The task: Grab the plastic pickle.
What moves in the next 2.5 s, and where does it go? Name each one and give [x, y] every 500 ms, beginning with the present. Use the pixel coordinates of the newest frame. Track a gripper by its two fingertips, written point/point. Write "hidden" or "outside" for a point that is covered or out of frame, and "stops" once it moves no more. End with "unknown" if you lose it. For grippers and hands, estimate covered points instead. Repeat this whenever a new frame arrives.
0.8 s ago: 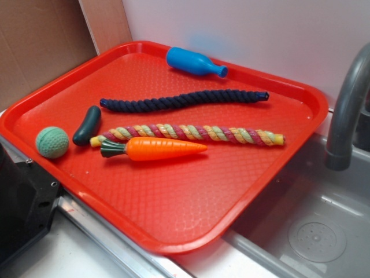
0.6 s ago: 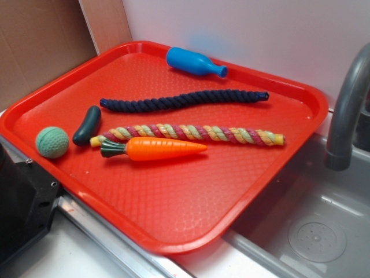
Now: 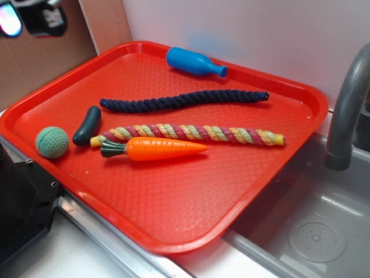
dark green plastic pickle: [87, 125] [87, 125] [87, 125] [95, 122] [83, 126] [37, 47]
green dimpled ball: [52, 142] [52, 142] [52, 142] [55, 141] [54, 140] [28, 122]
robot's right gripper: [13, 35]/[52, 34] [26, 82]/[73, 71] [44, 110]/[86, 106] [83, 120]/[120, 122] [88, 122]/[115, 125] [50, 57]/[71, 61]

